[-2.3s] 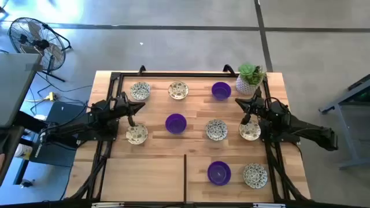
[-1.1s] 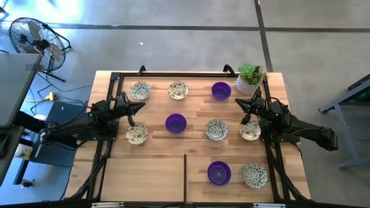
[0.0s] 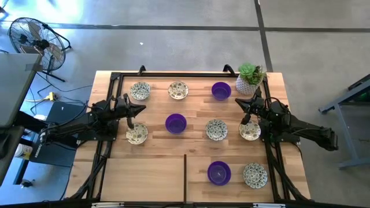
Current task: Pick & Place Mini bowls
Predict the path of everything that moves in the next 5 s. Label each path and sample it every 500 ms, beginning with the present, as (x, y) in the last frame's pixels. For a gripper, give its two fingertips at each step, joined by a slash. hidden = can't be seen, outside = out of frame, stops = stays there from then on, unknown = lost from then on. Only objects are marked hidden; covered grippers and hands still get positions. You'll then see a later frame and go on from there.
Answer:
robot's left gripper: (146, 107)/(146, 107) (146, 105)/(146, 105) (152, 103)/(152, 103) (165, 107)/(165, 107) (173, 113)/(174, 114) (173, 125)/(173, 130) (172, 130)/(171, 137) (171, 128)/(171, 134) (171, 130)/(171, 131) (174, 130)/(174, 131) (159, 141)/(159, 141)

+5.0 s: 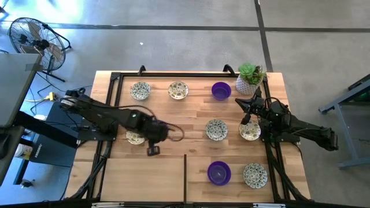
purple mini bowl: hidden hidden (120, 167) (117, 173) (116, 175) (114, 175) (114, 176) (114, 177) (113, 178) stops
robot's left gripper: (159, 141)/(159, 141) (136, 168)/(136, 168) (123, 178)/(123, 178) (121, 187)/(121, 187) (119, 188)/(119, 189) (115, 188)/(116, 192) (116, 180)/(116, 182) (116, 184)/(116, 184) (113, 190)/(113, 190) (116, 191)/(116, 191) (138, 166)/(138, 166)

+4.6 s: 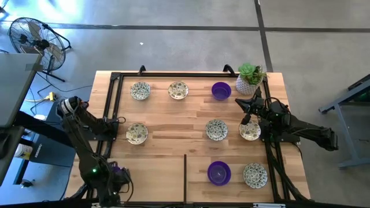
cream floral mini bowl: (250, 131) (250, 131) (250, 131) (250, 131) (250, 131) (250, 131) (250, 131) hidden hidden (250, 129) (244, 124)
robot's left gripper: (119, 188)/(119, 188) (144, 163)/(144, 163) (165, 143)/(165, 143) (169, 119)/(169, 119) (167, 108)/(167, 108) stops
robot's right gripper: (235, 100)/(235, 100) (235, 100)/(235, 100) (235, 100)/(235, 100) (236, 99)/(236, 99) (238, 97)/(238, 97) (235, 97)/(235, 97) (238, 112)/(238, 112) (241, 132)/(243, 130) (242, 138)/(246, 133) (244, 137)/(245, 136) (245, 132)/(245, 132)

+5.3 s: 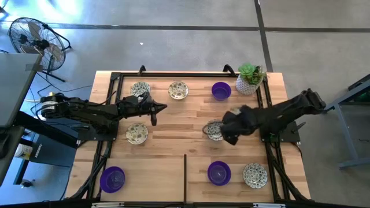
cream floral mini bowl: (236, 117) (205, 115) (187, 114) hidden (181, 121) (181, 121) (181, 121) (181, 121) (181, 121) (181, 121) hidden
robot's left gripper: (167, 105)/(167, 105) (162, 99)/(162, 99) (161, 97)/(161, 97) (162, 99)/(162, 99) (162, 102)/(162, 102) (170, 113)/(170, 113) (170, 121)/(170, 123) (178, 123)/(179, 131) (182, 123)/(182, 132) (179, 123)/(179, 132) (179, 127)/(179, 129)
robot's right gripper: (234, 123)/(234, 123) (204, 115)/(204, 114) (189, 126)/(188, 125) (186, 128)/(185, 126) (187, 127)/(185, 121) (202, 116)/(202, 115) (216, 118)/(216, 118) (217, 120)/(217, 120) stops

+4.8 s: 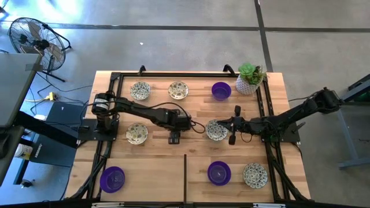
cream floral mini bowl: hidden hidden hidden (143, 157) (141, 167) (139, 172) (139, 174) (139, 176) stops
robot's left gripper: (179, 125)/(178, 132) (178, 127)/(178, 128) (164, 146)/(164, 147) (144, 167)/(144, 167) (141, 178)/(141, 179) (141, 183)/(141, 184) (139, 187)/(138, 190) (139, 185)/(138, 191) (137, 185)/(136, 194) (140, 180)/(140, 189) (161, 167)/(161, 168)

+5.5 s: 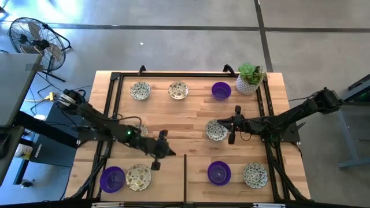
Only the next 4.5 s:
blue-patterned white mini bowl: (216, 130) (216, 130) (216, 130) (215, 130) (207, 128) (188, 127) (185, 128) stops
robot's left gripper: (176, 155)/(176, 155) (176, 133)/(176, 133) (176, 127)/(176, 127) (175, 129)/(175, 129) (174, 128)/(174, 128) (170, 126)/(170, 126) (170, 126)/(170, 126) (174, 128)/(174, 128) (173, 128)/(173, 128) (174, 126)/(174, 132)
robot's right gripper: (217, 121)/(217, 121) (217, 127)/(217, 126) (220, 142)/(220, 136) (220, 140)/(220, 137) (207, 137)/(207, 137) (191, 137)/(190, 137) (189, 138)/(187, 135) (200, 134)/(199, 130) (213, 125)/(213, 125) (218, 125)/(218, 125)

